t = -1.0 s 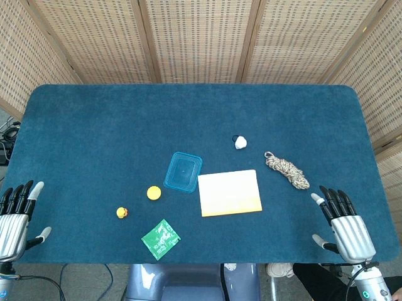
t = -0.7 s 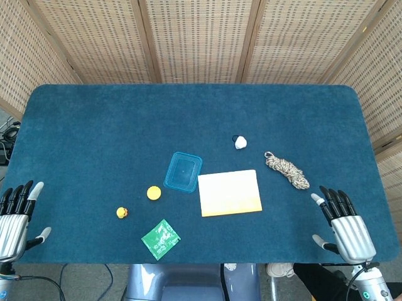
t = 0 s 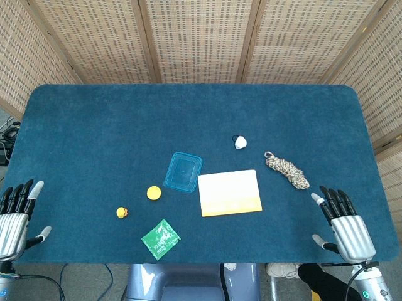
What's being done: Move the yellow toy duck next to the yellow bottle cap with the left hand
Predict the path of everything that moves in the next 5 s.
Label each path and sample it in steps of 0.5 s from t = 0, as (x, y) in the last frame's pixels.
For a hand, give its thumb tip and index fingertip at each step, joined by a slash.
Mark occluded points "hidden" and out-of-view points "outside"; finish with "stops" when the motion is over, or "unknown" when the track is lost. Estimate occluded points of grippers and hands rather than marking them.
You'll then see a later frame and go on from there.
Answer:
left robot hand: (50, 228)/(42, 182) (56, 227)/(50, 182) (90, 232)/(100, 201) (101, 225)/(109, 204) (107, 221)/(117, 203) (108, 221)/(120, 203) (108, 221)/(121, 203) (114, 220)/(125, 203) (116, 222)/(125, 208) (117, 222)/(124, 211) (119, 218)/(125, 209)
right robot hand: (314, 236)/(313, 195) (313, 236)/(312, 194) (315, 235)/(313, 193) (316, 234)/(316, 192) (316, 233)/(317, 192) stops

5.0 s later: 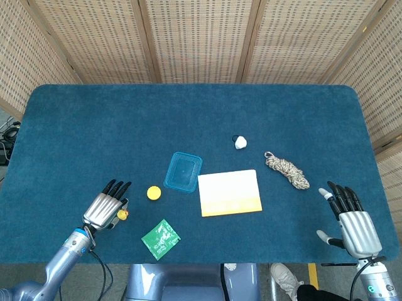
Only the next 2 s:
yellow toy duck: (122, 214) (131, 199) (151, 194) stops
left robot hand: (119, 218)/(125, 209) (126, 203)/(133, 193) (148, 199)/(154, 189) (148, 198)/(153, 188) (146, 197)/(159, 175)

